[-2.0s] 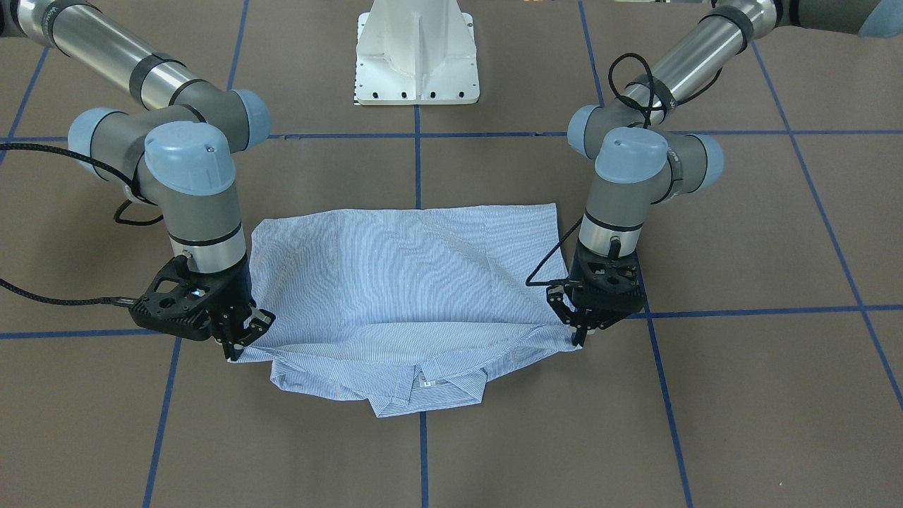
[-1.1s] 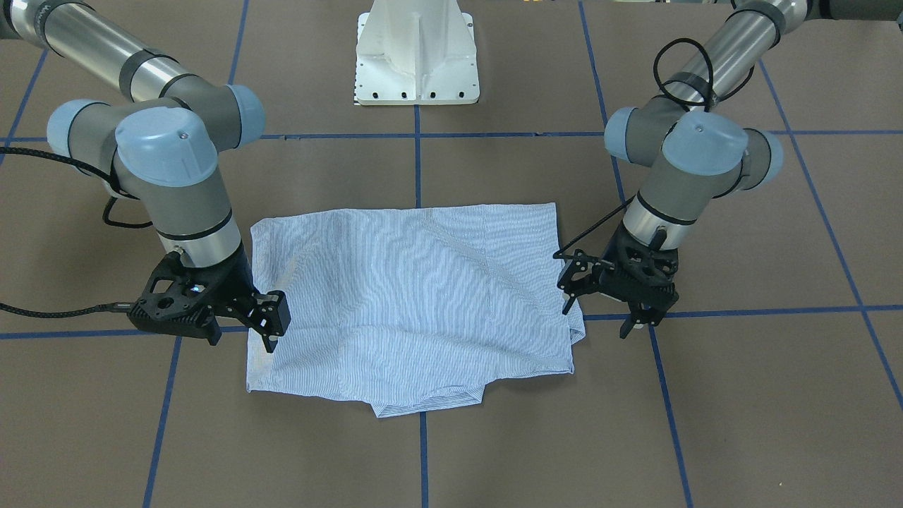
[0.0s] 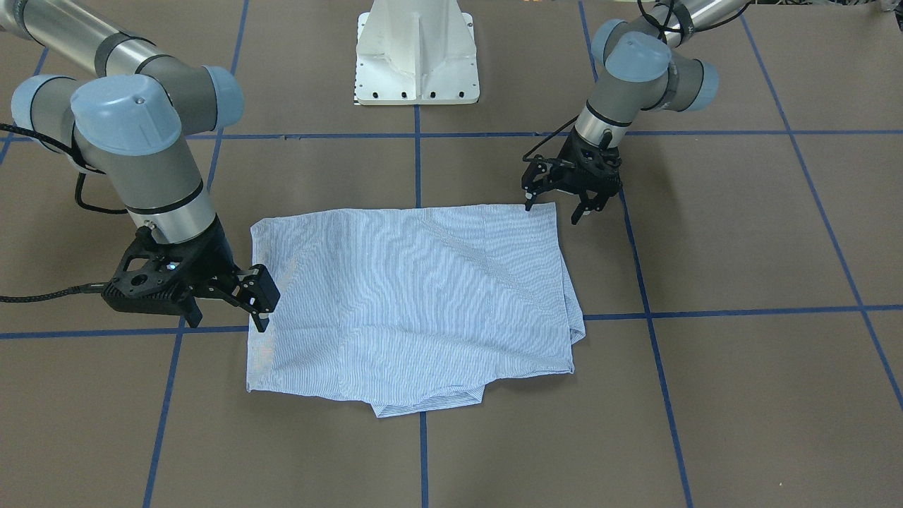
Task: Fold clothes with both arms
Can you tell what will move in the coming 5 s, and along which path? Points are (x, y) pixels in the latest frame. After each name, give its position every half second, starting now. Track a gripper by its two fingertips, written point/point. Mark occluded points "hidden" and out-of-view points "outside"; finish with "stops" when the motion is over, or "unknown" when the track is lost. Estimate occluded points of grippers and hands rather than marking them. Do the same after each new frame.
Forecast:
light blue striped shirt: (413, 302) (413, 302) (442, 314) (475, 327) (505, 342) (508, 363) stops
robot's left gripper: (570, 223)/(528, 210) (557, 220)/(525, 211) (539, 215)/(537, 214) (595, 260)/(594, 260) (665, 388)/(665, 387) (638, 472)/(637, 472) (677, 490)/(641, 481) (708, 398)/(640, 377) (632, 243)/(578, 231) (568, 202)/(529, 206) (559, 208)/(530, 214)
robot's right gripper: (262, 329)/(200, 325) (263, 328)/(201, 324) (265, 327)/(203, 323) (269, 324)/(207, 321) (276, 322)/(214, 319) (285, 316)/(224, 314) (304, 309)/(245, 306) (356, 280)/(302, 272) (377, 238)/(329, 225) stops

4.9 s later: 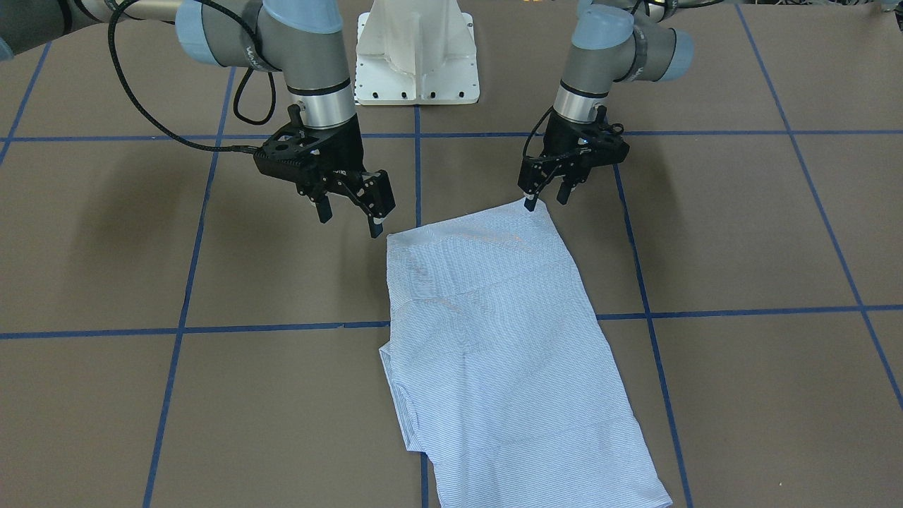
robot's left gripper: (559, 206)/(530, 212) (556, 209)/(527, 215) (547, 213)/(530, 216) (546, 214)/(532, 217) (538, 215)/(538, 215) stops
robot's right gripper: (375, 237)/(328, 223) (375, 237)/(328, 224) (372, 238)/(325, 224) (370, 239)/(323, 225) (376, 233)/(333, 219) (391, 237)/(359, 219) (408, 249)/(376, 229) (417, 263)/(386, 243) (423, 268)/(391, 248) (424, 270)/(394, 251) (414, 264)/(409, 261)

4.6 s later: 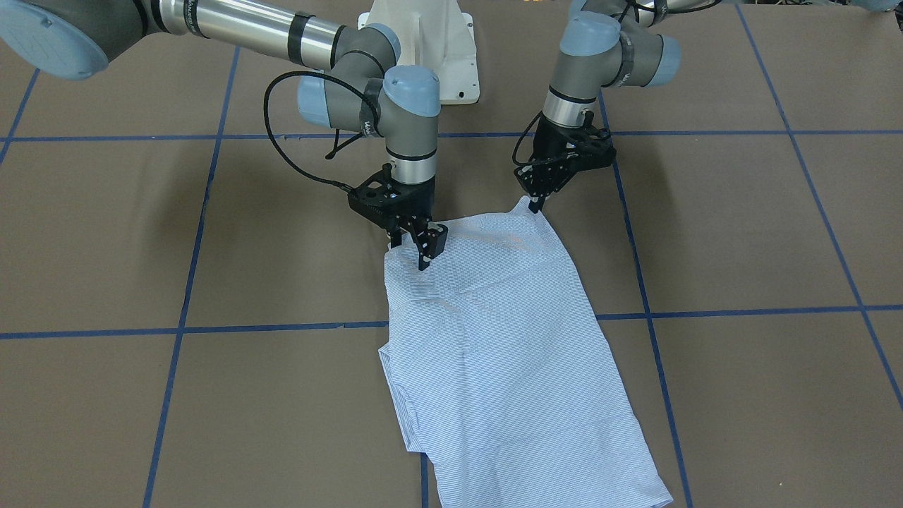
light blue striped shirt: (511, 370) (495, 353) (479, 337) (449, 267) (416, 188) (418, 212) (420, 235) (422, 254) (423, 260) stops
robot's left gripper: (534, 213)/(534, 213) (533, 212)/(533, 212) (516, 189)/(516, 189) (488, 112)/(488, 112) (486, 64)/(486, 64) (485, 148)/(485, 148) (494, 206)/(494, 206) (499, 264)/(499, 264) (502, 277)/(502, 277) (502, 278)/(501, 278) (536, 286)/(501, 282)
robot's right gripper: (423, 269)/(397, 253) (413, 263)/(411, 262) (396, 236)/(395, 235) (370, 125)/(368, 125) (345, 94)/(344, 93) (355, 153)/(353, 153) (365, 208)/(364, 207) (370, 250)/(368, 249) (374, 276)/(372, 276) (373, 294)/(367, 291) (372, 308)/(330, 296)

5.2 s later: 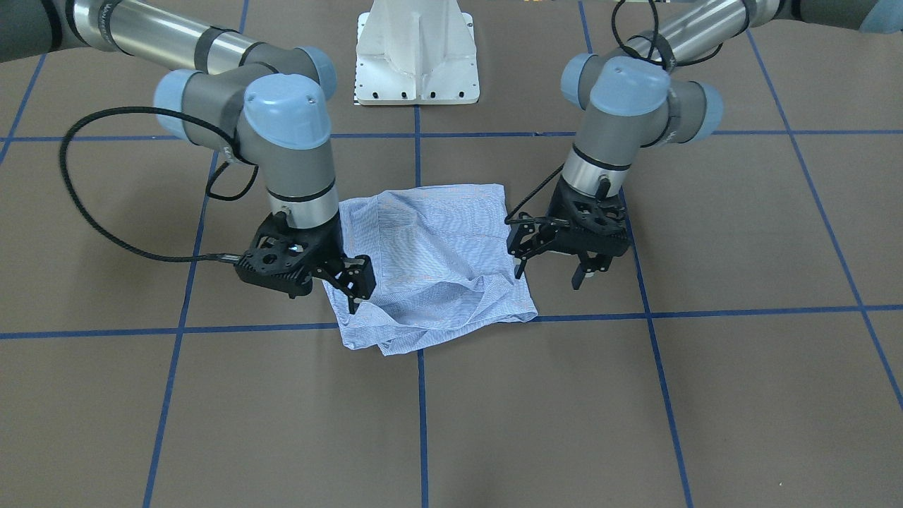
robot's left gripper: (569, 288)/(522, 279) (707, 288)/(647, 266) (899, 266)/(829, 241) outside/(889, 224) outside outside outside outside outside outside outside
robot's right gripper: (350, 310)/(297, 297) (189, 266)/(121, 262) outside outside outside stops

